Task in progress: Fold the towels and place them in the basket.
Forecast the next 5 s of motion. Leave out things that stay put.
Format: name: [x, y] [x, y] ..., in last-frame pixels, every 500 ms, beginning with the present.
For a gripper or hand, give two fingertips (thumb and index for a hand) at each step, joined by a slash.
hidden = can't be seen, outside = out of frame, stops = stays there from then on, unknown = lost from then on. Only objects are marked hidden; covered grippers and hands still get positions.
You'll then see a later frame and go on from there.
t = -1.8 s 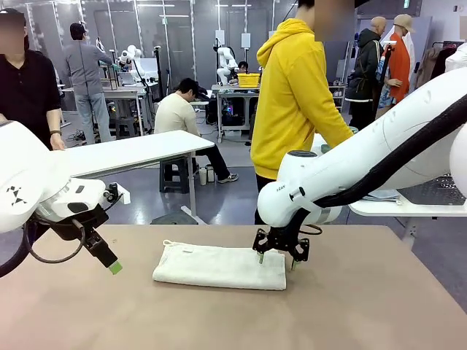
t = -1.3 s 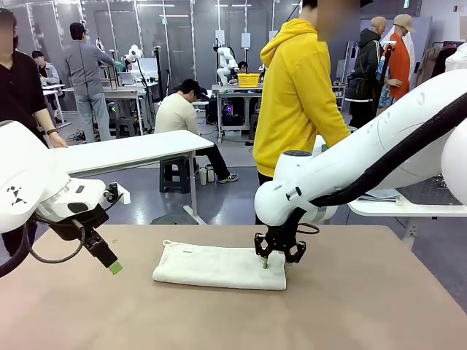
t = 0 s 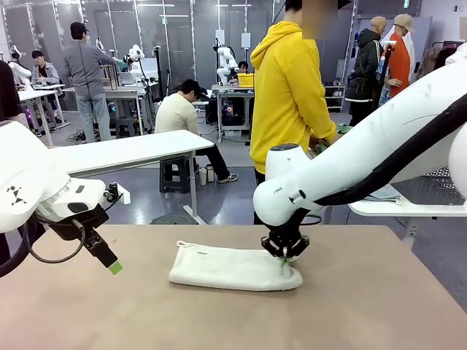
cream towel: [234, 268] [250, 265] [253, 262] [242, 266] [240, 266] stops
hand on the left: outside outside outside outside [385, 171]/[392, 174] [376, 183]/[380, 190] [356, 193]/[356, 203] [308, 196]/[302, 202] [320, 196]/[314, 203] [316, 204]/[310, 212] [312, 199]/[306, 207]
robot's right gripper: [289, 265]/[287, 265] [307, 234]/[305, 234] [268, 228]/[266, 229] [240, 241]/[238, 242] [233, 246]/[223, 248] [240, 243]/[211, 244] [241, 241]/[212, 242] [239, 242]/[212, 243] [239, 242]/[212, 243] [239, 242]/[212, 243] [247, 229]/[218, 225]

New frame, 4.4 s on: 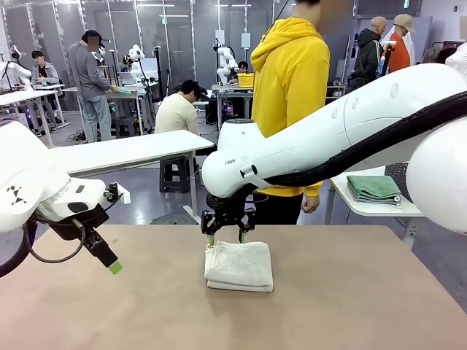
cream towel: [239, 267] [239, 267] [239, 267] [239, 267] [239, 267] [239, 267] [237, 267] [233, 267] [230, 267] [228, 267] [231, 267]
green towel with loop: hidden hidden hidden hidden [343, 135] [345, 120] [339, 105] [318, 122] [294, 146] [267, 174] [249, 182]
hand on the left: [317, 206]/[311, 213] [312, 199]/[306, 207] outside outside [299, 175]/[294, 182] [300, 174]/[295, 181] [306, 166]/[302, 173] [302, 153]/[302, 160] [287, 147]/[287, 155] [265, 150]/[260, 158] [266, 149]/[262, 156]
hand on the right: outside outside outside outside [333, 129]/[340, 130] [335, 111]/[343, 110] [338, 93]/[346, 92] [326, 109]/[331, 111] [308, 127]/[309, 132] [281, 146]/[280, 154] [266, 154]/[270, 164]
robot's right gripper: [239, 242]/[212, 243] [240, 230]/[211, 228] [279, 245]/[254, 233] [288, 260]/[270, 244] [283, 269]/[267, 252] [274, 268]/[260, 249] [268, 269]/[253, 251] [255, 262]/[254, 261] [253, 267]/[250, 263] stops

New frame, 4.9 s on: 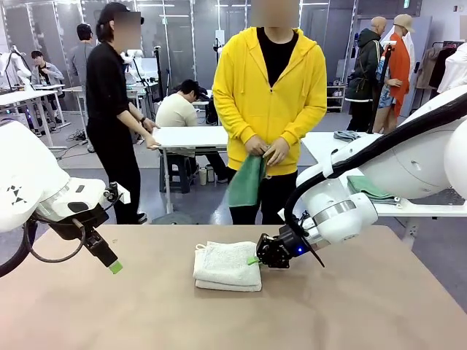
cream towel: [228, 267] [247, 266] [281, 266] [332, 266] [360, 265] [360, 268] stops
green towel with loop: [247, 181] [258, 185] [257, 194] [238, 208] [220, 214] [225, 214] [233, 214] [236, 214] [237, 214] [238, 213] [232, 216]
hand on the left: [266, 148]/[262, 155] [265, 154]/[262, 162] [248, 166]/[247, 174] [212, 182]/[210, 190] [190, 187]/[189, 193] [194, 185]/[193, 192] [203, 184]/[201, 190] [207, 183]/[205, 189] [209, 182]/[207, 189] [210, 181]/[208, 188] [200, 184]/[200, 191]
hand on the right: [264, 154]/[269, 164] [271, 156]/[275, 164] [273, 162]/[276, 169] [263, 175]/[266, 182] [244, 182]/[247, 189] [249, 182]/[252, 190] [258, 183]/[260, 190] [262, 182]/[264, 189] [263, 182]/[266, 189] [263, 181]/[266, 188] [259, 183]/[259, 191]
robot's right gripper: [250, 265]/[249, 264] [256, 263]/[255, 262] [303, 253]/[302, 252] [358, 262]/[357, 261] [381, 260]/[379, 259] [396, 264]/[374, 251] [405, 250]/[379, 242] stops

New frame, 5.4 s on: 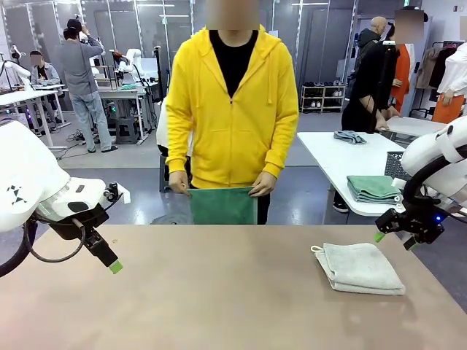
green towel with loop: [224, 221] [218, 231] [212, 241] [210, 255] [214, 277] [217, 295] stops
hand on the left: [188, 187]/[190, 195] [173, 178]/[172, 188] [159, 168]/[154, 180] [157, 171]/[150, 184] [171, 193]/[166, 206] [187, 211]/[184, 224] [209, 215]/[206, 225] [232, 216]/[228, 223] [258, 206]/[254, 213] [284, 195]/[279, 201] [315, 173]/[311, 180]
hand on the right: [252, 187]/[250, 195] [258, 179]/[261, 188] [264, 172]/[271, 182] [267, 175]/[276, 185] [265, 194]/[272, 203] [265, 206]/[270, 214] [275, 187]/[279, 194] [289, 169]/[292, 175] [309, 154]/[314, 158] [326, 139]/[333, 141] [336, 131]/[345, 131]
robot's left gripper: [118, 269]/[103, 251] [104, 254]/[90, 236] [82, 243]/[70, 226] [84, 249]/[72, 232] [84, 249]/[72, 232] [84, 249]/[72, 232] [80, 276]/[81, 249] [82, 316]/[108, 281] [86, 316]/[111, 281] [119, 327]/[137, 292] [132, 347]/[145, 311]
robot's right gripper: [405, 248]/[377, 239] [397, 202]/[373, 210] [355, 182]/[337, 203] [336, 192]/[322, 219] [335, 191]/[320, 218] [335, 190]/[321, 217] [316, 216]/[318, 251] [300, 258]/[315, 297] [298, 262]/[312, 300] [298, 276]/[311, 314] [291, 295]/[299, 332]

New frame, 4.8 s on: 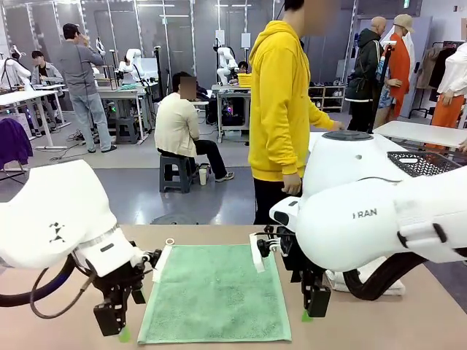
hand on the left: [299, 188]/[294, 195] [339, 150]/[337, 158] [356, 144]/[354, 153] [358, 146]/[354, 155] [353, 146]/[347, 156] [381, 116]/[378, 126] [393, 120]/[393, 131] [382, 133]/[380, 143] [373, 146]/[370, 155] [378, 154]/[374, 163] [380, 156]/[377, 166]
hand on the right: [336, 131]/[345, 131] outside outside outside outside outside [355, 109]/[362, 114] outside outside outside outside
robot's left gripper: [129, 340]/[144, 304] outside/[146, 321] outside/[147, 329] outside/[147, 329] outside/[147, 337] outside/[147, 342] [145, 348]/[146, 344] [145, 341]/[146, 337] [146, 318]/[147, 314] [145, 323]/[146, 320] [145, 312]/[146, 309]
robot's right gripper: [295, 287]/[305, 324] [287, 305]/[293, 342] [285, 311]/[289, 346] [284, 316]/outside [285, 323]/outside [282, 326]/[284, 347] [282, 335]/[283, 341] [283, 332]/[284, 338] [282, 319]/[282, 325] [283, 326]/[283, 332] [282, 320]/[283, 326]

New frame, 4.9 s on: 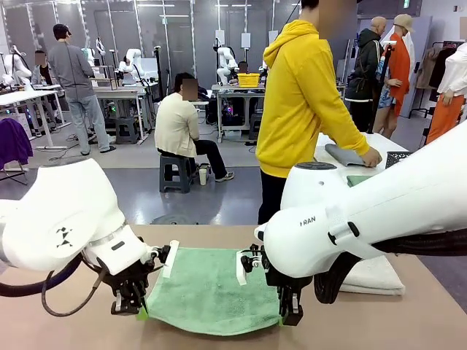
green towel with loop: [217, 291] [217, 275] [217, 268] stops
hand on the left: [380, 156]/[377, 166] outside outside outside outside outside outside outside outside [390, 186]/[389, 197] [375, 188]/[371, 200]
robot's left gripper: [145, 319]/[146, 315] [149, 279]/[150, 275] [157, 242]/[158, 240] [161, 242]/[162, 240] [163, 245]/[163, 243] [163, 244]/[164, 242] [169, 241]/[169, 240] [165, 243]/[165, 241] [170, 248]/[170, 235] [168, 247]/[170, 231] [167, 245]/[169, 224]
robot's right gripper: [282, 324]/[283, 330] [276, 278]/[277, 284] [271, 245]/[272, 249] [276, 247]/[277, 250] [276, 249]/[277, 252] [276, 249]/[276, 253] [271, 250]/[271, 253] [273, 250]/[273, 253] [274, 241]/[273, 253] [273, 238]/[272, 251] [271, 231]/[271, 247]

